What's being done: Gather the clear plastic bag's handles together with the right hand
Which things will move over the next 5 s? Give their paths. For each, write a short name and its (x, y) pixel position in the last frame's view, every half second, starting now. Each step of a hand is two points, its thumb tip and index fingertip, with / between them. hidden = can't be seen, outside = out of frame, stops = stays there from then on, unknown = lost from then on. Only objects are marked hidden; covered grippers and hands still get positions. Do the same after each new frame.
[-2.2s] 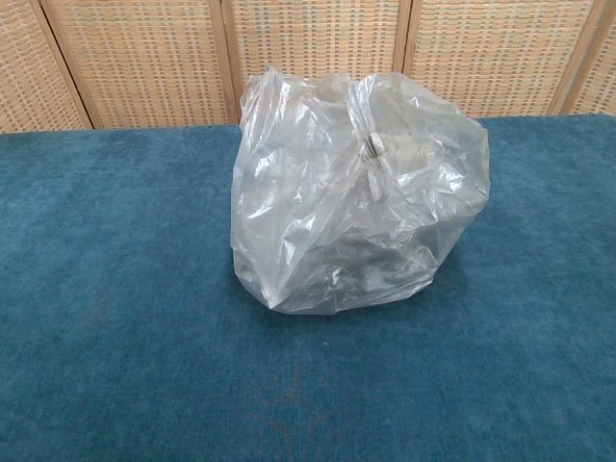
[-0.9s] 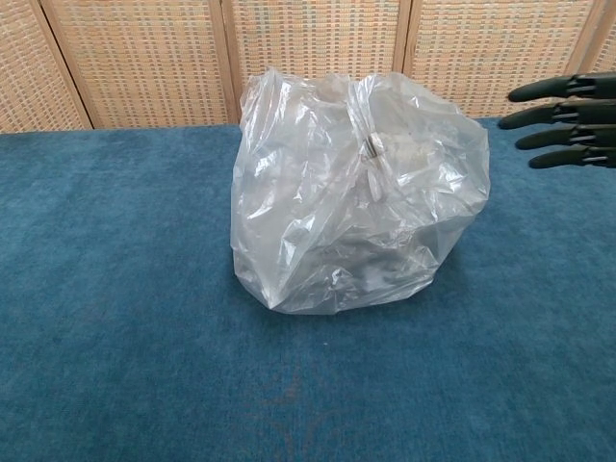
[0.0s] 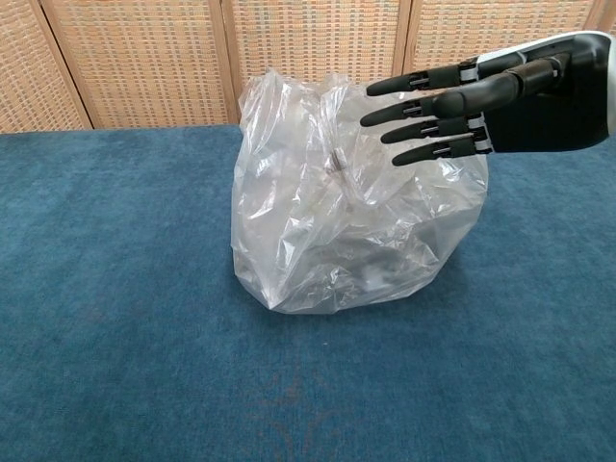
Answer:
clear plastic bag: (350, 191) (348, 192) (349, 192) (349, 192) (348, 193) (348, 193) (349, 187) (351, 179) stops
right robot hand: (435, 106)/(367, 91) (375, 127)/(326, 128) (401, 97)/(354, 104) (500, 75)/(406, 72) (505, 156)/(410, 136) (417, 183)/(349, 164) (345, 96)/(309, 101) (391, 15)/(327, 41) (408, 0)/(329, 10) (400, 0)/(323, 0) (392, 0)/(319, 2)

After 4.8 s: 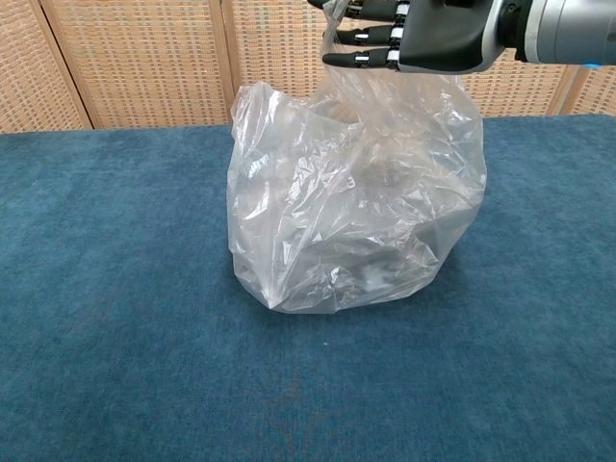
clear plastic bag: (353, 174) (353, 175) (354, 174) (354, 170) (355, 167) (359, 168) (363, 168) (364, 166) stops
right robot hand: (390, 0)/(318, 0) (405, 0)/(329, 3) (428, 0)/(350, 0) (415, 0)/(347, 0) (415, 0)/(364, 0) (436, 0)/(396, 0) (453, 0)/(416, 0) (456, 0)/(419, 0) (456, 0)/(418, 0) (454, 0)/(416, 0) (450, 0)/(413, 0)
left robot hand: outside outside outside outside outside (19, 149)/(43, 38) (92, 97)/(103, 7) (189, 77)/(202, 12) (247, 106)/(269, 53) (271, 114)/(290, 80) (290, 82)/(293, 72)

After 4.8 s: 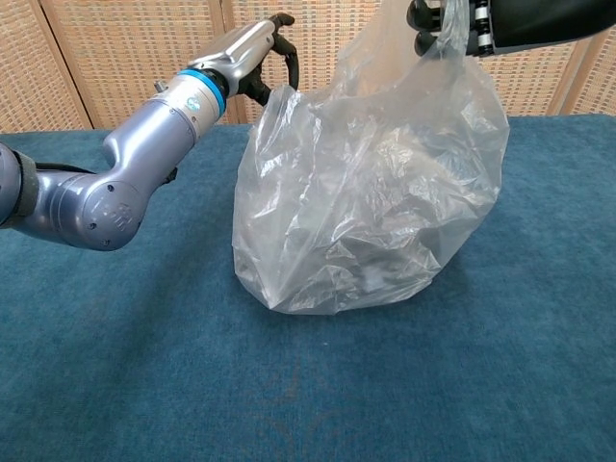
clear plastic bag: (368, 164) (367, 162) (362, 159) (361, 158) (361, 157) (358, 155) (358, 152) (359, 150) (361, 151) stops
right robot hand: (452, 0)/(415, 0) (448, 0)/(410, 0) (444, 0)/(405, 0) (438, 0)/(400, 0) (433, 0)/(396, 0) (439, 0)/(400, 0) (435, 0)/(393, 0) (427, 0)/(382, 0) (411, 0)/(359, 0) (391, 0)/(335, 0) (373, 0)/(317, 0)
left robot hand: (283, 104)/(295, 90) (298, 57)/(292, 51) (304, 12)/(293, 9) (301, 1)/(292, 0) outside outside outside outside outside outside outside

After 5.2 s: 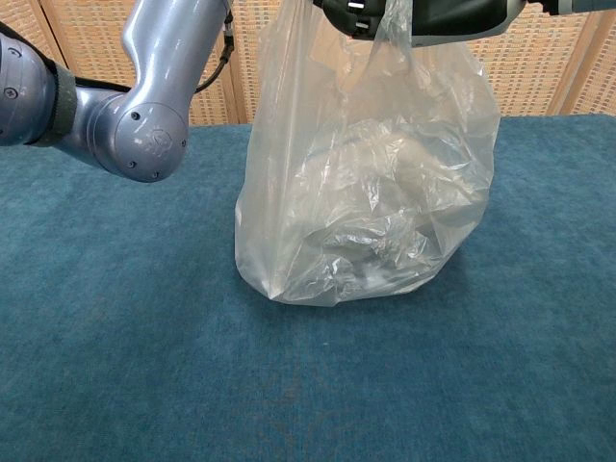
right robot hand: (366, 0)/(310, 0) (360, 0)/(306, 0) (356, 0)/(302, 0) (348, 0)/(296, 0) (346, 0)/(293, 0) (349, 0)/(300, 0) (354, 0)/(307, 0) (358, 0)/(309, 0) (361, 0)/(311, 0) (363, 0)/(313, 0) (366, 0)/(316, 0)

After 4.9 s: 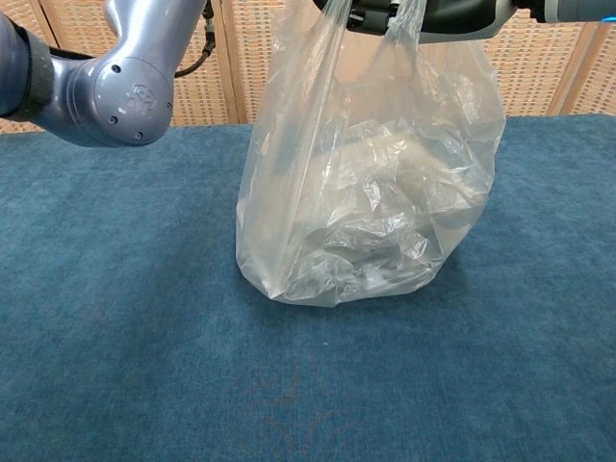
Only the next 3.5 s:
clear plastic bag: (369, 150) (369, 155) (369, 157) (371, 156) (378, 151) (394, 145) (398, 142) (402, 136)
right robot hand: (366, 0)/(316, 0) (367, 0)/(319, 0) (372, 0)/(323, 0) (387, 0)/(341, 0) outside outside outside outside

